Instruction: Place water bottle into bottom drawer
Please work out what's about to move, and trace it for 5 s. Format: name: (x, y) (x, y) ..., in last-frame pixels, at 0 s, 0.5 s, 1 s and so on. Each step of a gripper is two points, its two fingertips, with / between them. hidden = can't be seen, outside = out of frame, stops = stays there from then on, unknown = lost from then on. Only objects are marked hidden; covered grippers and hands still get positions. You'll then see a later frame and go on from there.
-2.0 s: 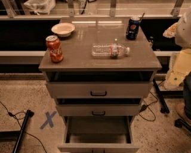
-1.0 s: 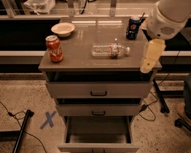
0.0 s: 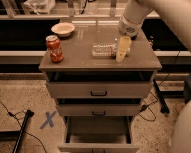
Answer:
clear plastic water bottle: (110, 50) (110, 50) (113, 50) (116, 50) (120, 50) (139, 64) (155, 92) (149, 98) (135, 105) (118, 115) (116, 113)
robot gripper with yellow fingers: (119, 61)/(120, 41) (114, 63)/(116, 43) (115, 62)/(116, 44) (118, 59)/(120, 44) (122, 56)/(123, 44) (140, 73)/(141, 56) (158, 103)/(158, 84) (152, 107)/(152, 90) (137, 113)/(137, 97) (121, 123)/(122, 109) (118, 121)/(119, 107)

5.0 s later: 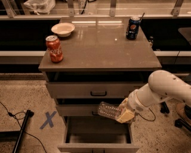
clear plastic water bottle: (116, 113) (108, 117) (106, 118) (107, 118) (106, 121) (109, 129) (111, 134) (109, 133) (107, 132) stops
robot gripper with yellow fingers: (118, 121)/(119, 107) (110, 124)/(111, 111) (107, 125)/(109, 113) (108, 125)/(109, 113) (107, 127)/(109, 116) (109, 134)/(111, 124) (111, 139)/(113, 128) (109, 138)/(111, 127) (107, 136)/(109, 126) (106, 136)/(108, 124) (106, 136)/(108, 121)

